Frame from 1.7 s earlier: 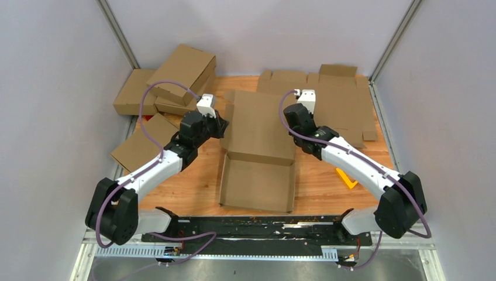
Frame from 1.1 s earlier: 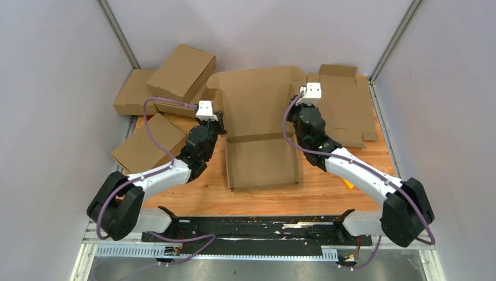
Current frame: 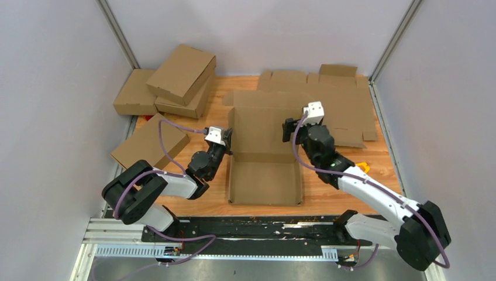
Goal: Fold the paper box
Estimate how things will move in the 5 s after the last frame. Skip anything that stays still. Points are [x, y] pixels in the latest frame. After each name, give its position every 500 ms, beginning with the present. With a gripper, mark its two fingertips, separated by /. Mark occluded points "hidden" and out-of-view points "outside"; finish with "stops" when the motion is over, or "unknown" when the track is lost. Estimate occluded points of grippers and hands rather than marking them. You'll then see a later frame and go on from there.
brown cardboard box with hinged lid: [266, 147] [268, 149] [270, 150] [270, 151] [270, 151] [269, 152] [266, 152] [266, 153] [259, 132] [264, 141] [269, 151]
robot's left gripper: [232, 128]/[232, 128] [234, 128]/[234, 128] [234, 128]/[235, 128] [222, 101]/[244, 108] [223, 110]/[240, 115] [234, 114]/[234, 114] [220, 114]/[235, 120] [228, 121]/[228, 121] [224, 101]/[224, 101] [226, 121]/[226, 121] [234, 128]/[234, 128]
robot's right gripper: [284, 124]/[303, 121] [299, 119]/[319, 119] [307, 119]/[308, 119] [310, 118]/[311, 118] [310, 119]/[310, 119] [308, 119]/[309, 119] [303, 118]/[304, 118] [303, 120]/[304, 120] [299, 106]/[300, 106] [295, 117]/[296, 117] [303, 126]/[304, 126]

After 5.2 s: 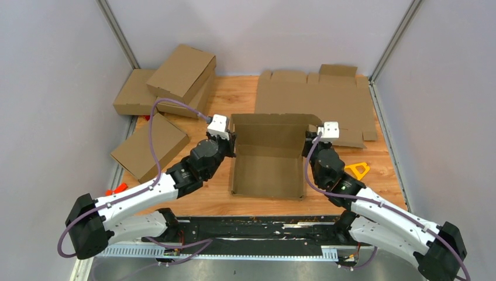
brown cardboard box with hinged lid: [270, 155] [273, 155] [277, 164] [279, 167] [280, 171] [281, 174] [282, 176] [283, 177] [282, 179] [278, 182] [275, 184]
robot's left gripper: [237, 134]/[237, 134] [237, 147]/[237, 147] [241, 152]/[241, 152] [242, 153]/[242, 153] [242, 158]/[244, 159] [222, 173]/[240, 183] [222, 168]/[239, 174] [230, 185]/[239, 187] [237, 198]/[237, 198] [243, 198]/[243, 198] [246, 191]/[246, 191]
robot's right gripper: [306, 132]/[307, 132] [306, 150]/[307, 150] [294, 162]/[317, 160] [291, 157]/[314, 144] [282, 167]/[287, 161] [275, 194]/[284, 182] [268, 207]/[280, 191] [269, 171]/[288, 158] [285, 149]/[305, 148] [283, 158]/[295, 157] [282, 171]/[293, 170]

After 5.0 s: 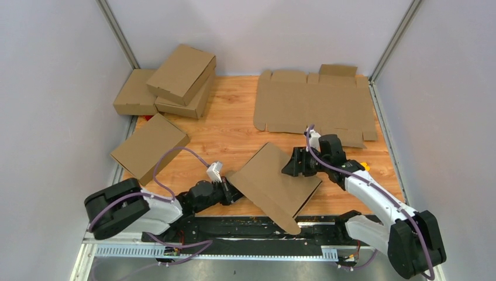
brown cardboard box with hinged lid: [275, 184] [281, 180] [284, 178] [284, 176] [283, 174] [280, 173] [274, 177] [271, 179] stops
robot's left gripper: [246, 192]/[246, 192] [261, 187]/[261, 187] [264, 181]/[264, 181] [265, 184]/[265, 184] [265, 181]/[265, 181] [275, 163]/[275, 163] [252, 183]/[252, 183] [247, 186]/[247, 186] [247, 190]/[247, 190] [248, 188]/[248, 188] [242, 185]/[242, 185]
robot's right gripper: [282, 171]/[293, 170] [284, 174]/[296, 173] [299, 152]/[316, 154] [305, 161]/[312, 165] [302, 158]/[307, 160] [297, 159]/[301, 161] [288, 166]/[304, 169] [280, 174]/[299, 171] [282, 170]/[300, 169] [301, 162]/[312, 165] [296, 167]/[302, 168]

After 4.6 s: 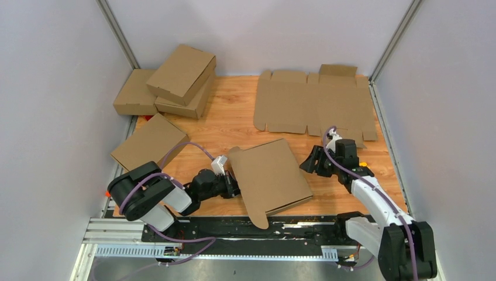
brown cardboard box with hinged lid: [270, 179] [270, 179] [270, 179] [277, 169] [298, 154] [299, 153] [298, 153] [294, 160] [286, 168] stops
robot's left gripper: [247, 188]/[247, 188] [240, 185]/[240, 185] [234, 184]/[234, 184] [231, 187]/[231, 187] [238, 187]/[238, 187] [258, 176]/[258, 176] [278, 166]/[278, 166] [283, 171]/[283, 171] [278, 187]/[278, 187] stops
robot's right gripper: [300, 166]/[310, 168] [296, 166]/[301, 167] [297, 166]/[298, 167] [302, 163]/[303, 164] [305, 172]/[306, 172] [303, 173]/[304, 173] [302, 169]/[305, 170] [296, 172]/[300, 172] [290, 172]/[299, 171] [291, 165]/[309, 165] [287, 155]/[305, 149]

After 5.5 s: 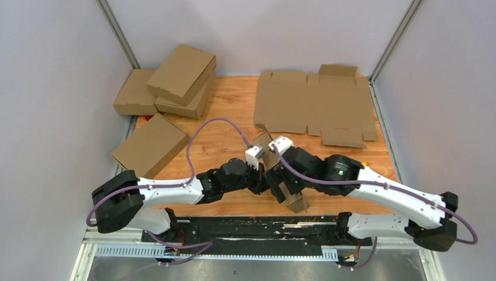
brown cardboard box with hinged lid: [282, 171] [289, 169] [294, 165] [283, 168] [279, 168] [276, 166] [277, 162] [279, 159] [284, 156] [289, 153] [293, 152]
robot's left gripper: [275, 183]/[275, 183] [280, 177]/[280, 177] [250, 143]/[256, 146] [242, 117]/[256, 127] [254, 127]/[256, 130] [254, 130]/[254, 130] [254, 130]/[254, 130] [254, 129]/[254, 129] [260, 124]/[260, 124] [269, 118]/[269, 118] [274, 116]/[274, 116]
robot's right gripper: [274, 191]/[294, 175] [289, 188]/[308, 175] [299, 185]/[315, 176] [290, 188]/[303, 175] [284, 188]/[300, 172] [275, 173]/[295, 158] [278, 165]/[292, 156] [280, 161]/[291, 155] [283, 156]/[294, 152] [286, 152]/[301, 147] [290, 150]/[305, 146]

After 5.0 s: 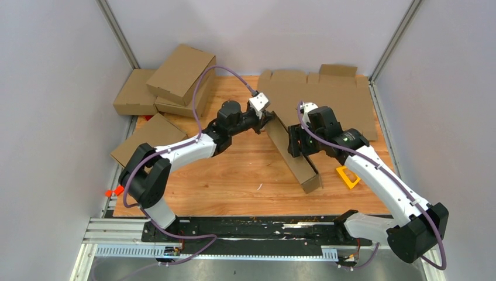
brown cardboard box with hinged lid: [293, 152] [294, 153] [294, 154] [298, 157] [300, 160] [291, 165] [280, 171] [272, 172] stops
robot's left gripper: [274, 116]/[274, 116] [276, 116]/[276, 116] [276, 117]/[276, 117] [282, 116]/[282, 116] [280, 120]/[281, 121] [250, 130]/[263, 144] [219, 134]/[238, 139] [227, 127]/[245, 128] [237, 127]/[246, 128] [231, 134]/[241, 135] [223, 131]/[242, 136]
robot's right gripper: [290, 150]/[306, 146] [292, 149]/[307, 145] [289, 149]/[311, 144] [283, 154]/[305, 143] [292, 156]/[308, 148] [284, 161]/[298, 152] [274, 168]/[287, 159] [267, 170]/[279, 160] [265, 169]/[277, 159] [266, 176]/[283, 162] [275, 183]/[291, 167]

